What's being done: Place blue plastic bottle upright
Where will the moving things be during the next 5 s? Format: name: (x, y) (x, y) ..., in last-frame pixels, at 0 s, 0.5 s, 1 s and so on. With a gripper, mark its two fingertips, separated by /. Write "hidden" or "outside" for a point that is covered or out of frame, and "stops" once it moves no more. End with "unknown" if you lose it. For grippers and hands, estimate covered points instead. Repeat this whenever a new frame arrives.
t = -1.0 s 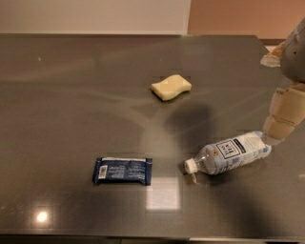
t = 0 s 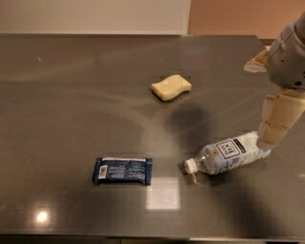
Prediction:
clear plastic bottle with blue label: (230, 153) (230, 153) (230, 153) (230, 153) (230, 153) (230, 153) (230, 153) (220, 141) (211, 129) (198, 117) (186, 106)
robot gripper with beige fingers: (245, 68)/(263, 147) (231, 83)/(260, 163) (219, 101)/(257, 180) (212, 111)/(254, 189) (205, 119)/(248, 193) (206, 132)/(236, 183) (208, 144)/(223, 172) (200, 129)/(214, 157) (192, 114)/(205, 142) (180, 98)/(195, 127) (168, 82)/(184, 112)

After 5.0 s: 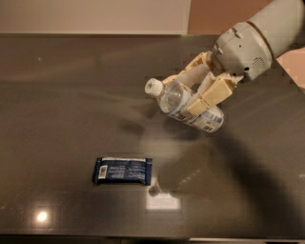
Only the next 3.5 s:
clear plastic bottle with blue label: (186, 106) (182, 101) (183, 97) (183, 97) (183, 101) (184, 103) stops
robot gripper with beige fingers: (168, 82)/(184, 112) (171, 79)/(181, 106) (176, 76)/(183, 100) (181, 77)/(185, 99) (183, 81)/(187, 103) (185, 84)/(188, 106) (185, 86)/(188, 106) (190, 81)/(203, 125)

